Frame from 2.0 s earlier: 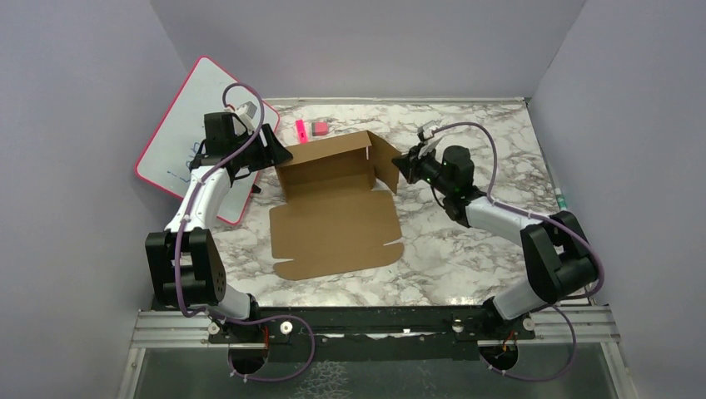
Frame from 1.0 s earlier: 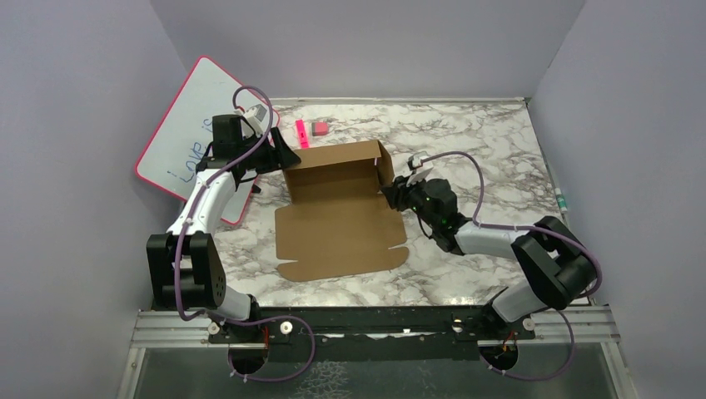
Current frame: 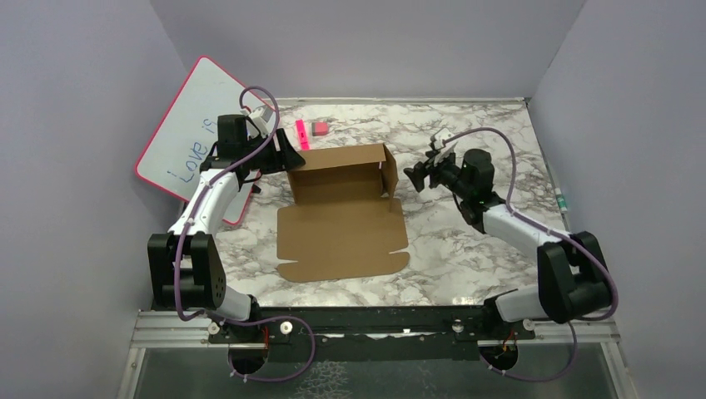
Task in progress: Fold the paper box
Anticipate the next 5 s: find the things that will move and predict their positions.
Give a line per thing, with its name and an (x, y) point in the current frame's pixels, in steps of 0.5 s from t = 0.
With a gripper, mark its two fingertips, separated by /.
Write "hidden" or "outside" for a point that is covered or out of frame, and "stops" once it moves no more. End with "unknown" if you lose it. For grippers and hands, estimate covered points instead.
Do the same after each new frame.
brown cardboard box: (342, 214) (343, 214) (354, 214) (359, 214) (378, 231) (387, 247) (398, 256) (396, 255) (386, 249) stops
robot's left gripper: (288, 163)/(304, 161) (290, 164)/(306, 161) (299, 169)/(313, 166) (303, 171)/(318, 168) (314, 192)/(332, 192) (297, 155)/(323, 162) (337, 174)/(359, 177) (356, 169)/(377, 172) (364, 170)/(383, 171) (368, 172)/(386, 173) (375, 178)/(391, 179)
robot's right gripper: (405, 169)/(424, 153) (387, 180)/(397, 160) (381, 178)/(389, 160) (385, 169)/(390, 160) (396, 175)/(400, 170) (391, 187)/(393, 183) (381, 193)/(383, 188) (384, 187)/(388, 183) (386, 185)/(392, 180) (386, 183)/(391, 179) (392, 178)/(395, 176)

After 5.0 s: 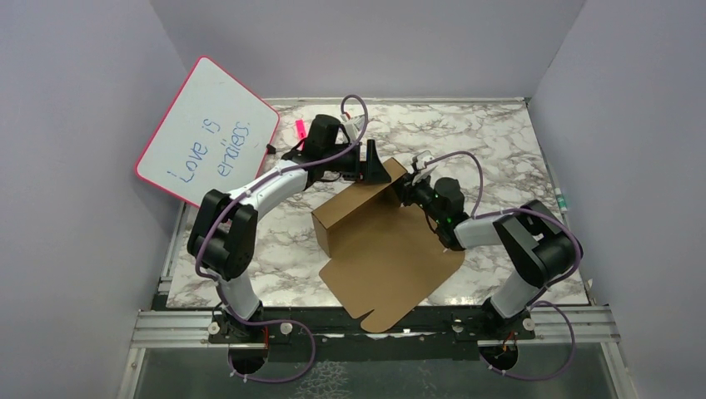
brown cardboard box: (386, 245) (388, 242) (389, 240) (389, 240) (389, 240) (387, 237) (381, 228) (388, 198) (368, 202) (356, 207) (349, 209)
robot's left gripper: (374, 178)/(391, 179) (374, 177)/(390, 179) (369, 177)/(387, 180) (346, 165)/(371, 172) (350, 181)/(378, 196) (354, 185)/(371, 200) (348, 179)/(351, 182) (322, 170)/(323, 171) (317, 197)/(318, 197) (311, 198)/(327, 199) (273, 169)/(308, 173)
robot's right gripper: (391, 178)/(395, 176) (395, 175)/(399, 173) (391, 173)/(399, 171) (393, 173)/(417, 167) (419, 185)/(448, 182) (433, 193)/(461, 193) (437, 196)/(467, 196) (446, 179)/(478, 174) (429, 157)/(462, 148) (408, 155)/(437, 143) (370, 163)/(395, 148)

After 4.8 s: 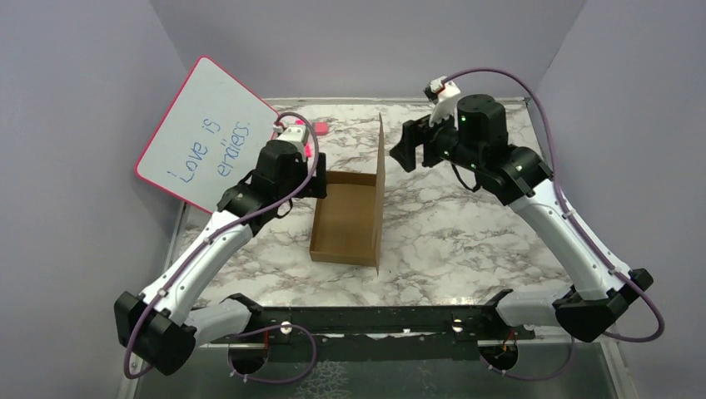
brown cardboard box: (349, 209) (349, 209) (363, 207) (363, 201) (362, 196) (362, 192) stops
robot's left gripper: (291, 176)/(324, 179) (254, 184)/(288, 185) (247, 181)/(282, 181) (251, 180)/(286, 182) (259, 175)/(293, 183) (266, 166)/(298, 182) (275, 136)/(301, 163) (293, 139)/(306, 165) (302, 150)/(307, 162) (307, 158)/(307, 158) (308, 155)/(308, 155)
robot's right gripper: (391, 152)/(416, 139) (357, 167)/(382, 153) (382, 159)/(383, 158) (368, 152)/(368, 152) (359, 153)/(359, 153) (381, 168)/(389, 140) (430, 155)/(447, 129) (422, 161)/(430, 142) (421, 158)/(424, 152) (420, 157)/(420, 157) (417, 158)/(417, 158)

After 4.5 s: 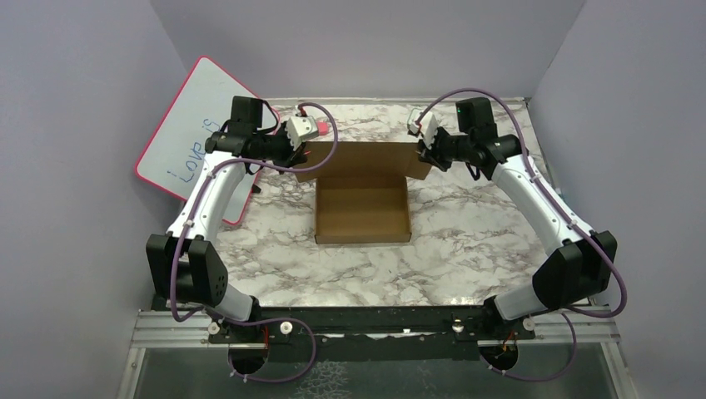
brown cardboard box: (363, 190) (364, 187) (364, 185) (365, 182) (364, 172) (362, 172) (365, 184) (364, 198) (364, 204) stops
robot's left gripper: (307, 158)/(307, 158) (308, 155)/(308, 155) (310, 156)/(310, 156) (316, 148)/(316, 148) (320, 139)/(320, 139) (319, 140)/(319, 140) (319, 158)/(319, 158) (310, 179)/(316, 179) (285, 199)/(315, 199) (274, 175)/(307, 173) (284, 160)/(316, 157)
robot's right gripper: (420, 157)/(420, 157) (417, 158)/(417, 158) (411, 158)/(411, 158) (413, 148)/(413, 148) (411, 143)/(412, 143) (410, 146)/(410, 146) (412, 162)/(413, 162) (408, 183)/(415, 184) (413, 197)/(433, 197) (411, 172)/(444, 167) (403, 153)/(436, 147)

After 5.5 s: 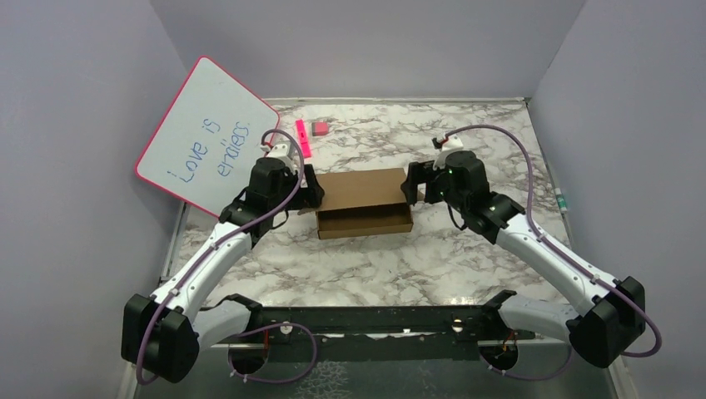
robot's left gripper: (295, 192)/(323, 191) (297, 214)/(322, 210) (299, 231)/(320, 225) (298, 222)/(319, 216) (302, 220)/(322, 213) (311, 222)/(325, 217) (316, 220)/(326, 216) (316, 219)/(328, 215) (320, 223)/(327, 221) (314, 212)/(329, 206) (308, 203)/(329, 198)
robot's right gripper: (404, 185)/(434, 178) (406, 206)/(433, 200) (408, 223)/(434, 219) (405, 213)/(429, 209) (405, 216)/(424, 216) (406, 221)/(419, 222) (408, 223)/(420, 224) (408, 221)/(419, 222) (408, 222)/(418, 224) (403, 215)/(420, 215) (392, 214)/(410, 206)

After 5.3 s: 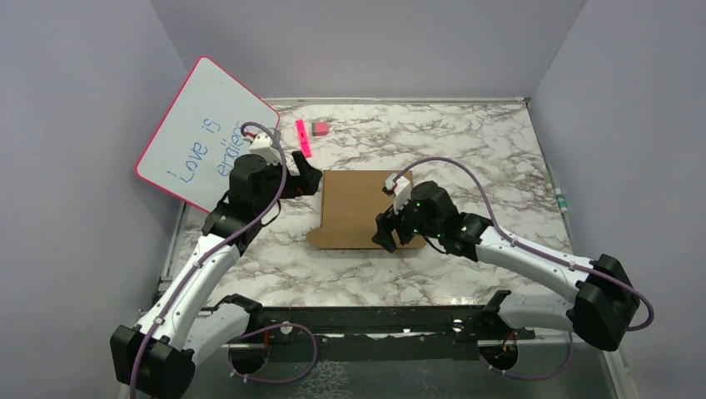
brown cardboard box: (368, 211) (368, 211) (368, 211) (367, 210) (362, 210) (358, 226) (360, 224) (362, 220) (363, 215) (361, 209) (360, 204)
robot's left gripper: (290, 173)/(319, 171) (253, 180)/(286, 177) (241, 180)/(276, 176) (241, 182)/(275, 178) (242, 183)/(276, 179) (237, 165)/(274, 163) (248, 180)/(284, 181) (252, 177)/(287, 181) (255, 177)/(290, 182) (260, 178)/(292, 183) (270, 177)/(299, 183)
robot's right gripper: (372, 238)/(388, 221) (357, 261)/(367, 235) (367, 249)/(371, 228) (369, 234)/(369, 231) (369, 223)/(369, 223) (361, 219)/(361, 219) (371, 206)/(371, 205) (364, 205)/(364, 204) (365, 197)/(365, 196) (359, 192)/(359, 181) (364, 178)/(369, 159)

